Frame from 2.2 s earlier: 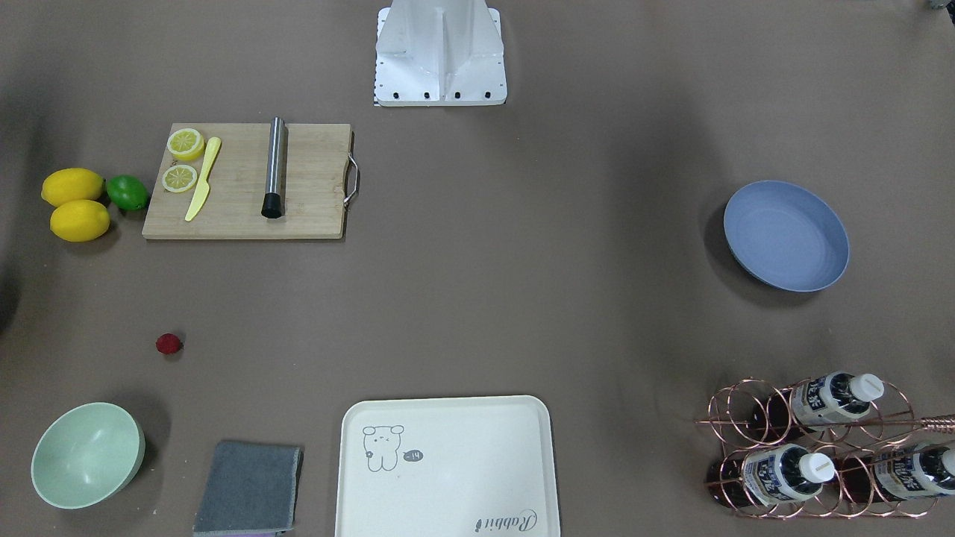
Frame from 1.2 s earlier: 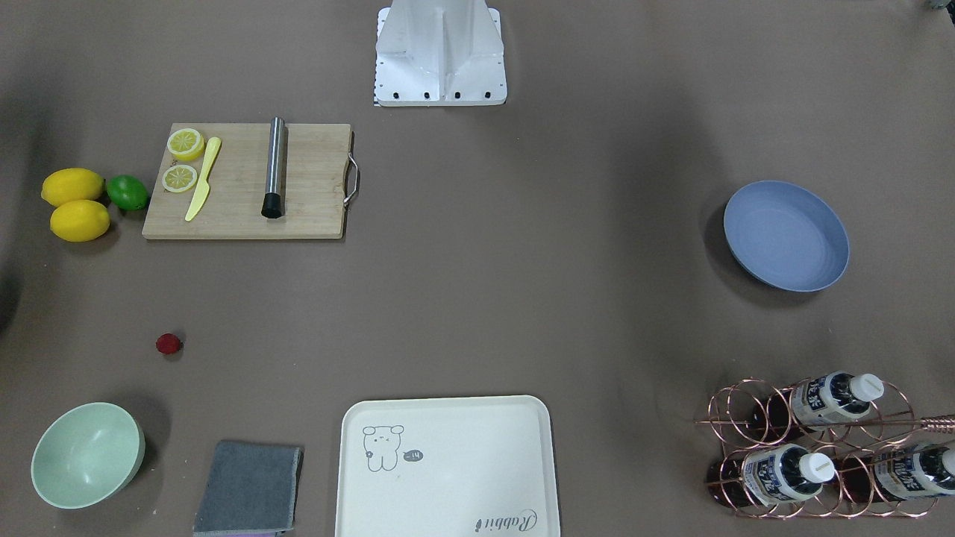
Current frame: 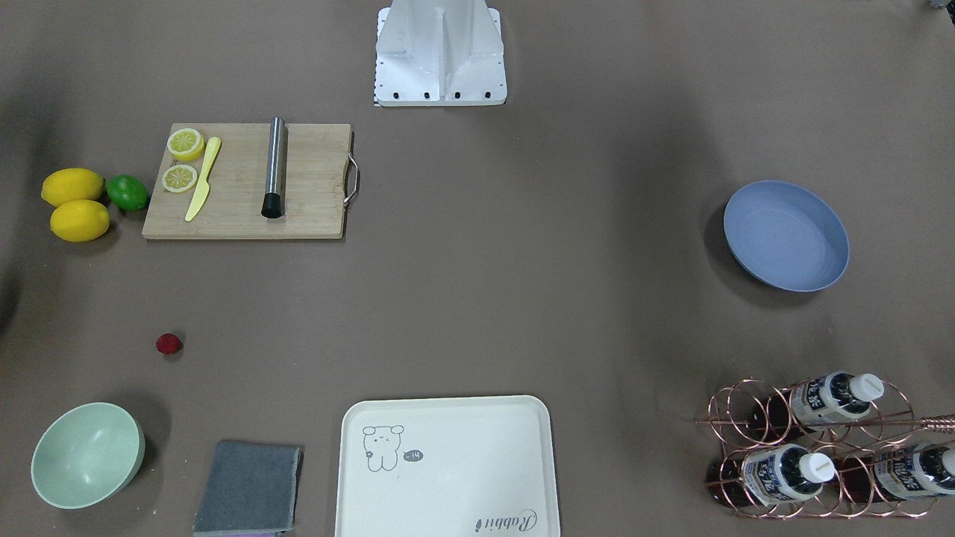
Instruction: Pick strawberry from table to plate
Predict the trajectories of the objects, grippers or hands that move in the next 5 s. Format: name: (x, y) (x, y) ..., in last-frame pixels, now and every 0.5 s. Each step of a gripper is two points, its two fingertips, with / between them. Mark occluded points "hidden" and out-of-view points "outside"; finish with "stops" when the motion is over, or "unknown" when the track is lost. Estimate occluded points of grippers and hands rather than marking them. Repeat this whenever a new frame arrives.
robot's left gripper: outside outside outside outside/(953, 159) outside/(934, 168) (940, 222)/(891, 211) (892, 247)/(850, 238) (864, 251)/(829, 245) (854, 251)/(827, 246) (849, 251)/(826, 248) (841, 251)/(829, 249)

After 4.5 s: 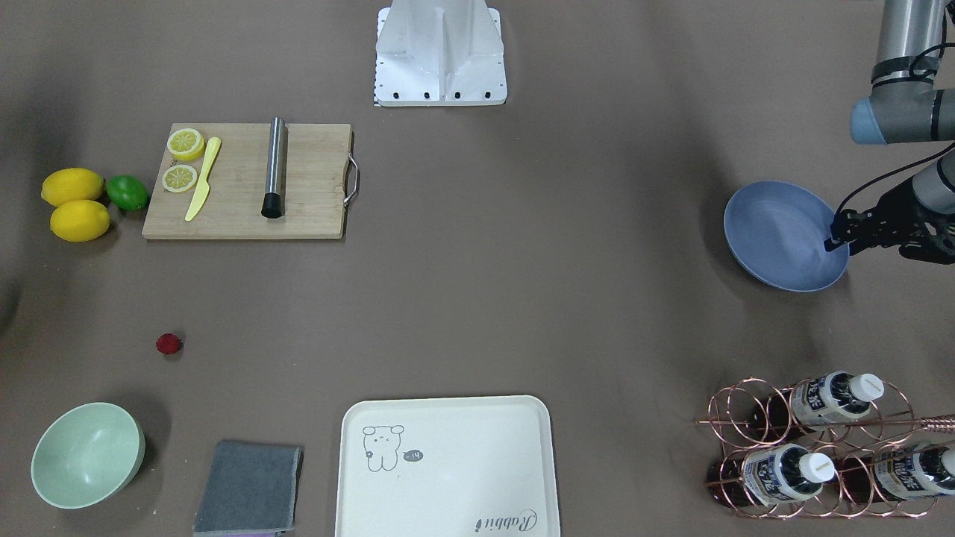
blue plate: (786, 236) (775, 240) (732, 244) (631, 245) (529, 246) (494, 241) (466, 236) (450, 234) stops
red strawberry: (169, 345) (169, 345) (169, 345) (169, 345) (169, 345) (169, 345) (169, 345) (169, 345) (188, 342) (248, 333) (333, 296)
robot's left gripper: (849, 251)/(826, 248) (840, 251)/(830, 250) (807, 244)/(805, 244) (711, 239)/(709, 239) (575, 236)/(573, 236) (520, 227)/(518, 227) (513, 224)/(511, 224) (508, 220)/(506, 220) (521, 218)/(493, 219) (527, 218)/(491, 219) (572, 250)/(534, 248)
robot's right gripper: outside outside outside (29, 225)/outside (108, 294)/(45, 310) (173, 325)/(113, 336) (187, 341)/(129, 351) (190, 345)/(139, 355) (188, 347)/(168, 351) (259, 340)/(239, 347) (385, 299)/(366, 306)

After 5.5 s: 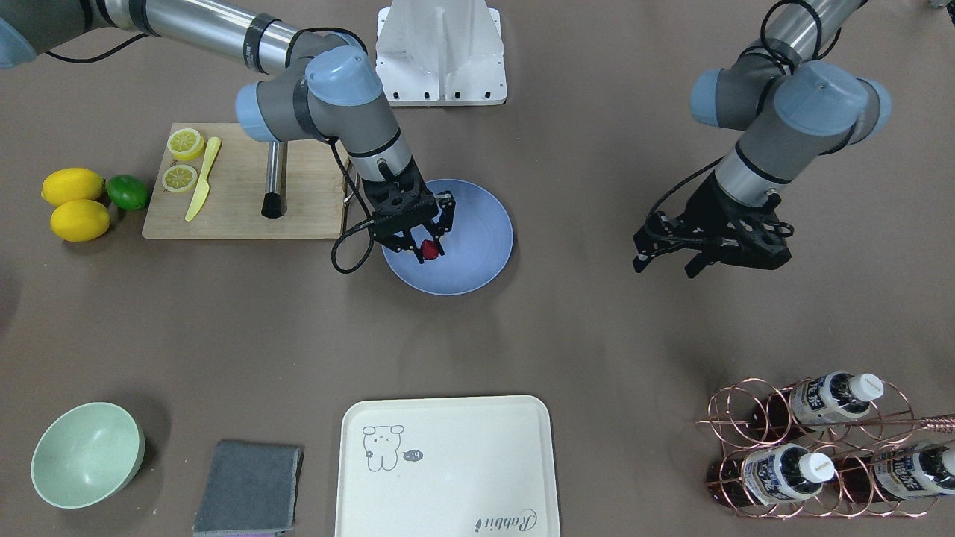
red strawberry: (428, 249) (437, 241) (446, 233) stops
robot's left gripper: (687, 276)/(639, 270) (728, 276)/(679, 270) (733, 274)/(685, 267) (740, 274)/(691, 267) (844, 268)/(790, 258) outside/(914, 236) outside outside outside outside outside
robot's right gripper: (442, 255)/(425, 262) (455, 238)/(438, 245) (456, 236)/(439, 243) (466, 229)/(422, 247) (397, 258)/(341, 278) (176, 314)/(104, 334) outside outside outside outside outside

